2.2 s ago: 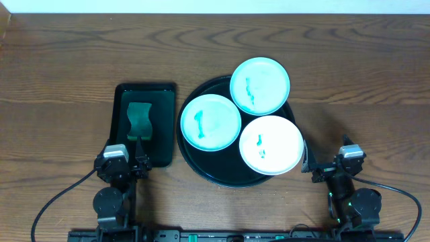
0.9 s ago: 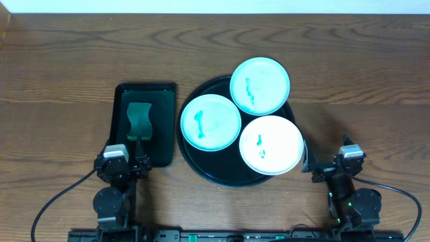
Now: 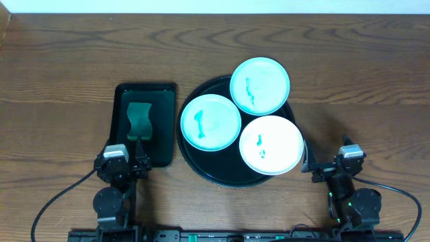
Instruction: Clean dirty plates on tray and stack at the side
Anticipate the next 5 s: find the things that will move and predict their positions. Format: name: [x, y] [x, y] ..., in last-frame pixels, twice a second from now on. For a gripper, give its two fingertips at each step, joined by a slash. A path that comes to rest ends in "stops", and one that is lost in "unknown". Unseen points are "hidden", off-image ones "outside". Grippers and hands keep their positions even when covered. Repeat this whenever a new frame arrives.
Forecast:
robot's left gripper: [111, 140]/[138, 137] [111, 140]/[138, 137] [111, 140]/[138, 137] [111, 140]/[138, 137] [110, 140]/[137, 136] [98, 127]/[128, 122] [114, 116]/[142, 112] [127, 118]/[152, 114] [118, 121]/[144, 114] [114, 122]/[140, 115] [114, 124]/[140, 117]
robot's right gripper: [306, 140]/[341, 136] [306, 140]/[341, 136] [306, 140]/[341, 136] [306, 140]/[341, 136] [306, 140]/[341, 135] [306, 128]/[344, 120] [291, 97]/[323, 87] [263, 96]/[288, 89] [229, 109]/[252, 105] [233, 118]/[243, 118] [236, 119]/[236, 119]

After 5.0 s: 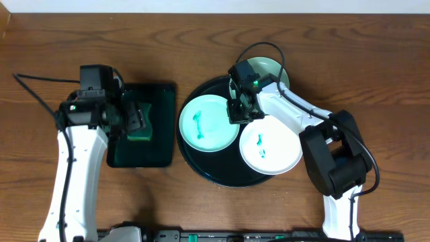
green sponge: [140, 122] [140, 122] [140, 122] [139, 123] [136, 120] [133, 114] [154, 115] [192, 120] [203, 125] [206, 128] [209, 126]
robot's left gripper: [114, 124]/[140, 117] [128, 125]/[149, 122] [135, 121]/[147, 119] [139, 122]/[141, 122] [137, 119]/[138, 119] [130, 108]/[132, 107] [149, 107]/[151, 107] [193, 116]/[194, 116] [201, 125]/[202, 125] [205, 123]/[206, 123] [210, 121]/[212, 120]

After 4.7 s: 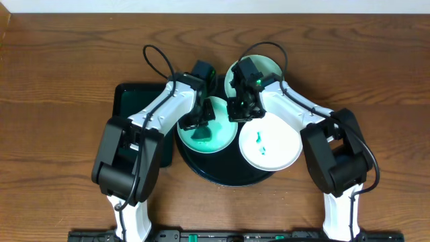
green sponge: [202, 128] [213, 125] [201, 124] [197, 125] [195, 127] [207, 132] [202, 130] [205, 121] [201, 107] [171, 101] [140, 95]
mint green plate: [208, 124] [207, 125] [206, 125] [206, 125] [206, 124] [206, 125] [205, 123] [205, 122] [206, 118] [210, 108] [213, 98]
robot's left gripper: [198, 125]/[199, 124] [215, 119]/[217, 118] [196, 120]/[198, 120] [219, 125]/[220, 125] [188, 122]/[189, 122] [218, 130]/[220, 130] [202, 124]/[203, 123] [204, 124]/[205, 124] [188, 76]/[190, 76] [137, 88]/[139, 87] [130, 86]/[131, 85]
robot's right gripper: [234, 118]/[234, 118] [233, 118]/[233, 118] [232, 118]/[232, 118] [232, 118]/[232, 118] [232, 118]/[232, 118] [232, 118]/[232, 118] [232, 118]/[232, 118] [232, 118]/[232, 118] [232, 119]/[232, 119] [235, 112]/[235, 112] [238, 90]/[238, 90]

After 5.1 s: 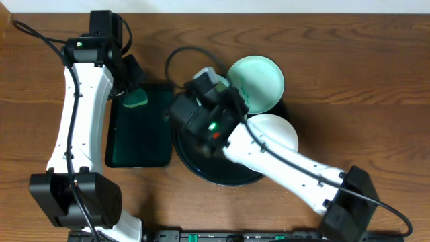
mint green plate: [214, 95] [227, 91] [241, 86] [292, 79] [321, 104] [318, 107] stops
white plate: [266, 143] [266, 143] [266, 143] [266, 143] [266, 143] [266, 143] [266, 143] [262, 143] [247, 145] stops
robot's right gripper: [235, 91]/[235, 91] [229, 90]/[229, 90] [251, 93]/[251, 93] [333, 81]/[333, 81] [349, 114]/[349, 114] [340, 109]/[356, 115] [299, 129]/[313, 132] [292, 139]/[297, 139] [263, 131]/[263, 131] [262, 132]/[272, 130] [268, 133]/[273, 132]

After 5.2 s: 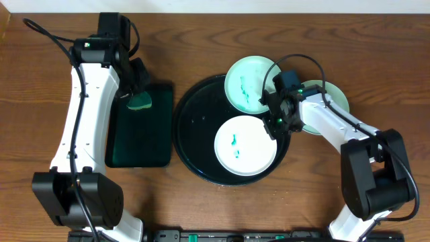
green sponge: [139, 96] [139, 96] [161, 108] [183, 120] [206, 132] [214, 143] [222, 150] [213, 150] [211, 149] [211, 143] [213, 142]
white plate: [245, 145] [231, 143] [229, 141] [228, 140] [226, 138] [226, 138] [227, 138] [225, 138] [223, 138] [223, 135] [223, 134]
robot's left gripper: [134, 88]/[136, 87] [135, 89]/[137, 88] [148, 95]/[150, 94] [169, 110]/[171, 109] [202, 127]/[203, 126] [214, 137]/[216, 137] [228, 149]/[229, 149] [207, 148]/[208, 148] [214, 144]/[215, 144] [210, 135]/[212, 135] [234, 144]/[235, 144]
robot's right gripper: [270, 133]/[271, 133] [255, 129]/[256, 129] [254, 137]/[257, 137] [254, 138]/[254, 138] [254, 138]/[254, 138] [254, 138]/[254, 138] [255, 138]/[255, 138] [253, 138]/[253, 138] stops

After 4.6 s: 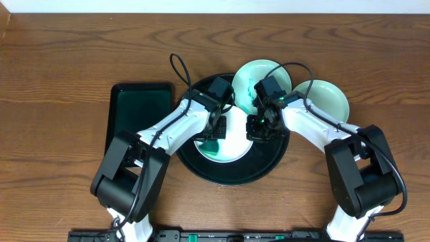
green sponge: [210, 142] [214, 142] [218, 141] [222, 141] [213, 139] [198, 128] [156, 98] [148, 102] [150, 101] stops
white plate: [223, 134] [223, 134] [223, 133] [222, 133] [222, 133] [222, 133] [222, 133] [224, 134] [234, 119] [245, 102] [250, 100]
robot's left gripper: [210, 135]/[211, 135] [231, 142]/[232, 143] [204, 129]/[205, 128] [224, 136]/[226, 136] [199, 132]/[201, 132] [201, 124]/[203, 123] [145, 88]/[147, 87] [139, 94]/[141, 94] [145, 90]/[146, 89] stops
robot's right gripper: [251, 139]/[251, 139] [251, 138]/[251, 138] [251, 138]/[251, 138] [251, 138]/[251, 138] [251, 138]/[251, 138] [251, 138]/[251, 138] [246, 136]/[252, 137] [250, 134]/[250, 134] [278, 102]/[278, 102] [268, 101]/[268, 101] [266, 102]/[266, 102]

